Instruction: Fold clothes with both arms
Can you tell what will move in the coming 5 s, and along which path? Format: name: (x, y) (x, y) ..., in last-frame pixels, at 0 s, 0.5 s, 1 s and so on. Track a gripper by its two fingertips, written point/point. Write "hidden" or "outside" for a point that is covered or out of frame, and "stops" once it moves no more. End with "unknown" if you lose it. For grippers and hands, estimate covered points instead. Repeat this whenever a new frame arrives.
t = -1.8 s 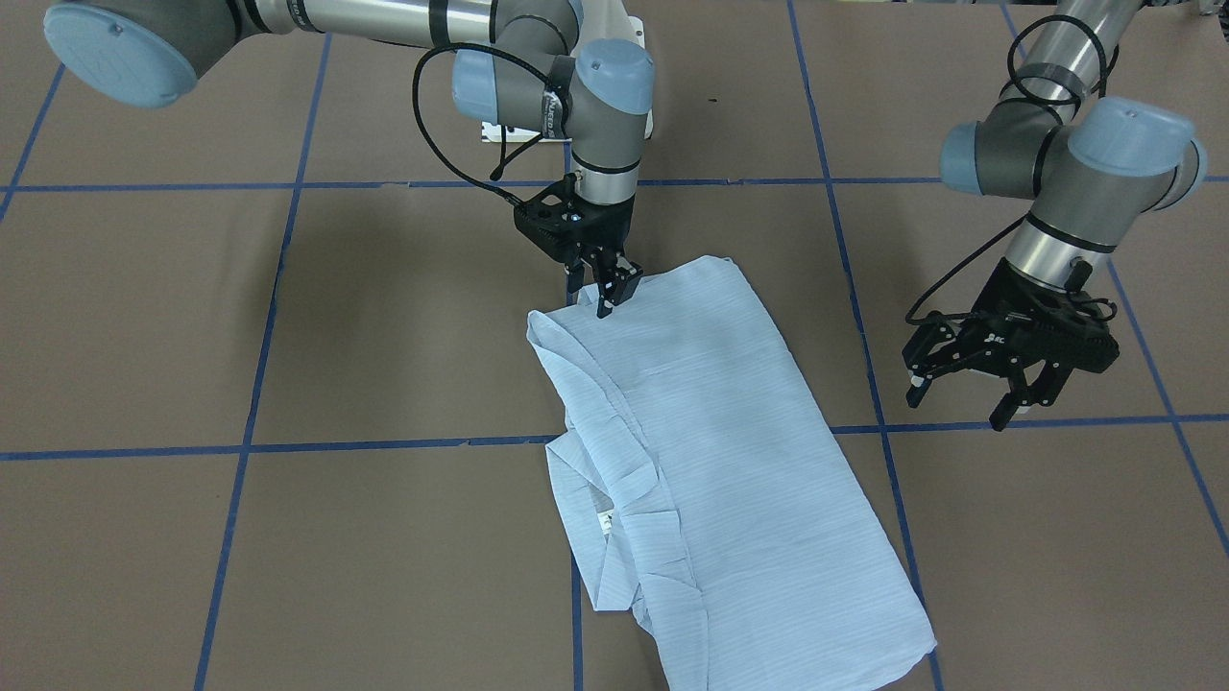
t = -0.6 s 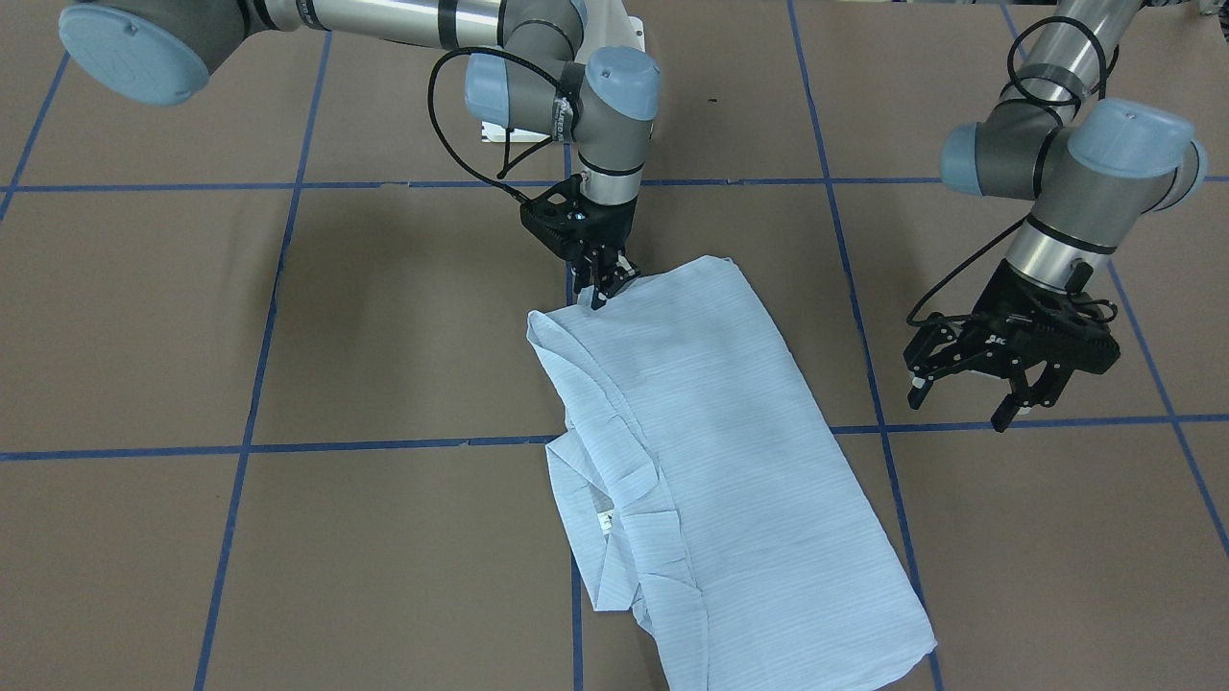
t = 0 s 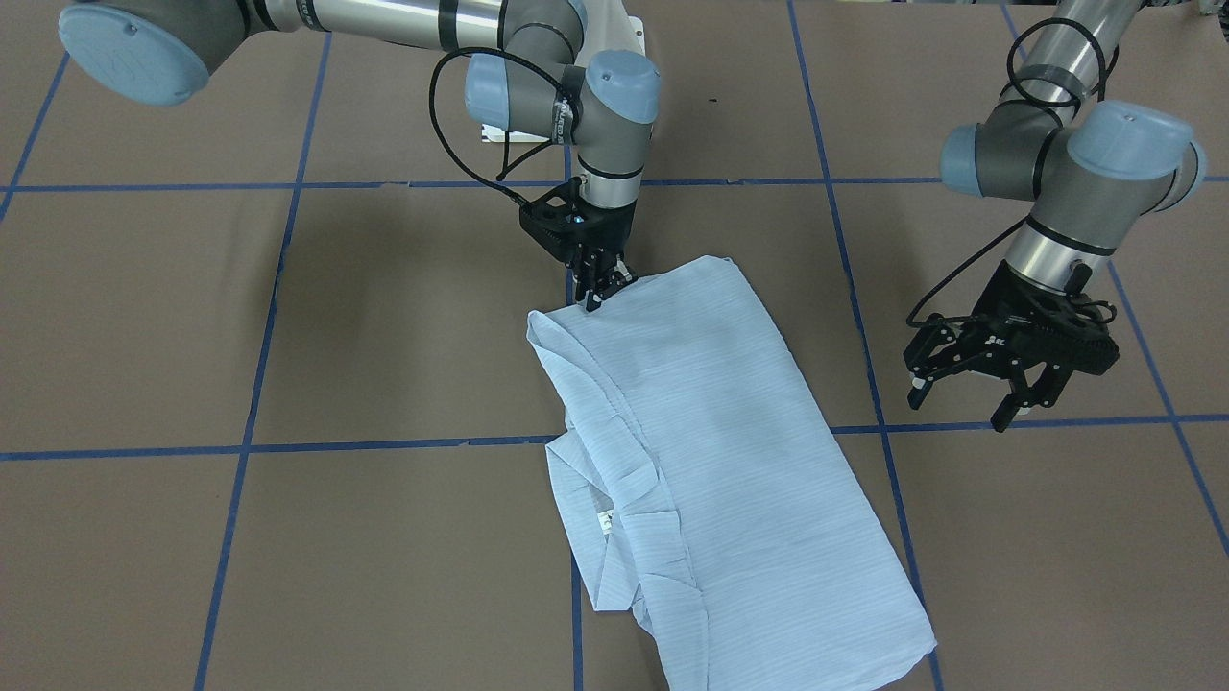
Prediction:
light blue shirt: (724, 495) (724, 495) (724, 495) (724, 495) (724, 495) (724, 495) (724, 495) (724, 495) (709, 471) (681, 426) (661, 397)
robot's left gripper: (991, 428)/(914, 406) (987, 425)/(910, 403) (908, 358)/(842, 339) (816, 276)/(764, 270) (757, 265)/(726, 269) (734, 274)/(705, 279) (744, 274)/(711, 279) (743, 273)/(709, 278) (717, 270)/(717, 270) (688, 223)/(688, 223) (648, 120)/(648, 120)
robot's right gripper: (592, 309)/(581, 298) (586, 309)/(586, 309) (592, 312)/(592, 312) (595, 311)/(595, 311) (597, 309)/(597, 309) (595, 311)/(595, 311) (594, 311)/(594, 311) (593, 311)/(593, 311) (590, 307)/(590, 307) (546, 254)/(546, 254) (519, 149)/(519, 149)

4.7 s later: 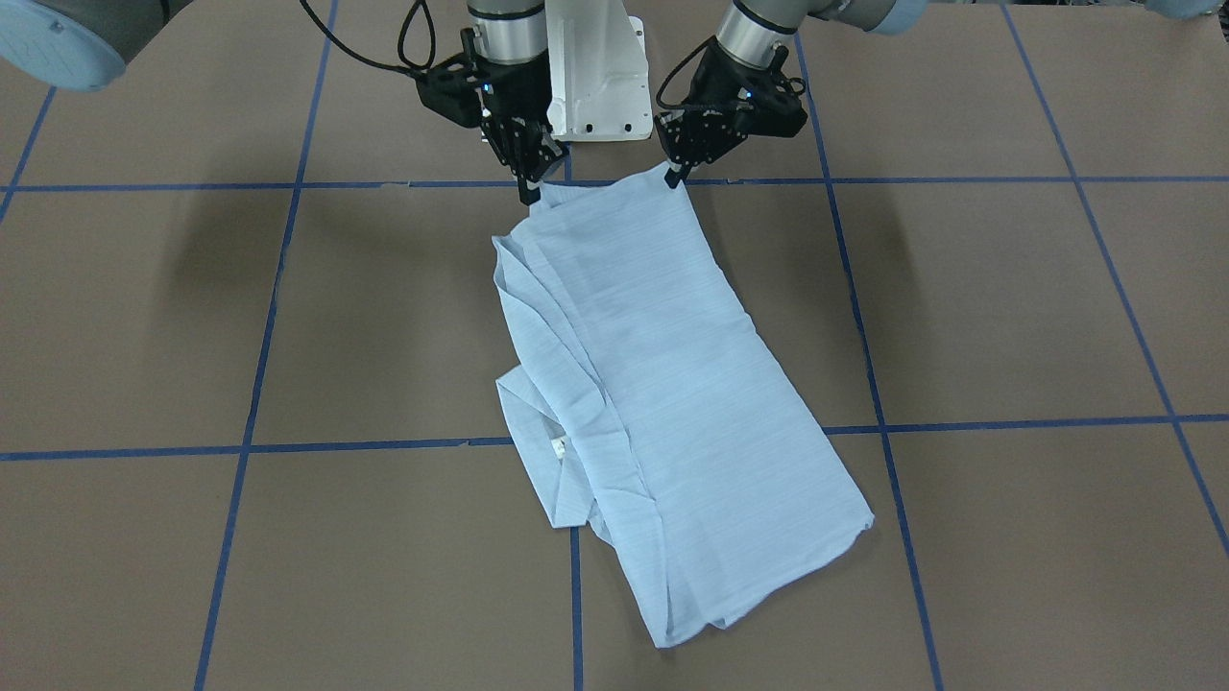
light blue shirt: (670, 409) (655, 389) (639, 369) (644, 376) (667, 410) (681, 426) (694, 439) stops
robot's left gripper: (672, 187)/(672, 187) (638, 99)/(638, 99) (657, 140)/(656, 140) (722, 260)/(722, 260) (797, 388)/(797, 389) (819, 447)/(818, 447) (838, 473)/(836, 473) (881, 474)/(831, 471) (924, 424)/(847, 410) stops
robot's right gripper: (530, 202)/(530, 202) (517, 142)/(517, 142) (541, 197)/(541, 197) (601, 311)/(601, 311) (641, 414)/(641, 414) (652, 459)/(652, 459) (656, 486)/(655, 486) (688, 505)/(634, 489) (649, 473)/(571, 448) (598, 401)/(531, 379) (595, 381)/(537, 360)

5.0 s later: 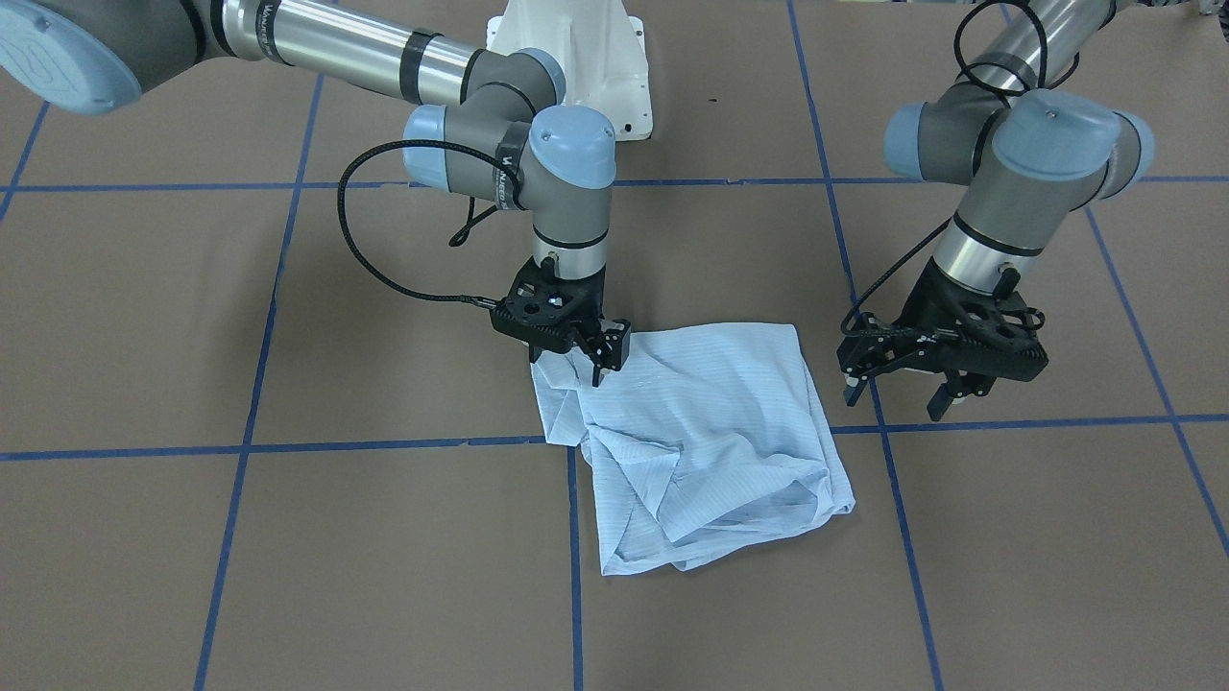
robot's left gripper: (927, 416)/(851, 401) (928, 417)/(851, 403) (928, 417)/(851, 403) (928, 417)/(851, 403) (928, 414)/(852, 401) (951, 386)/(875, 368) (1116, 317)/(1027, 291) outside/(1174, 241) outside/(1225, 228) outside/(1225, 228) outside/(1227, 212)
robot's right gripper: (595, 381)/(537, 360) (562, 385)/(552, 381) (549, 421)/(549, 421) (565, 436)/(562, 435) (599, 446)/(547, 431) (550, 461)/(473, 440) (313, 466)/(222, 459) (20, 424)/outside outside outside outside

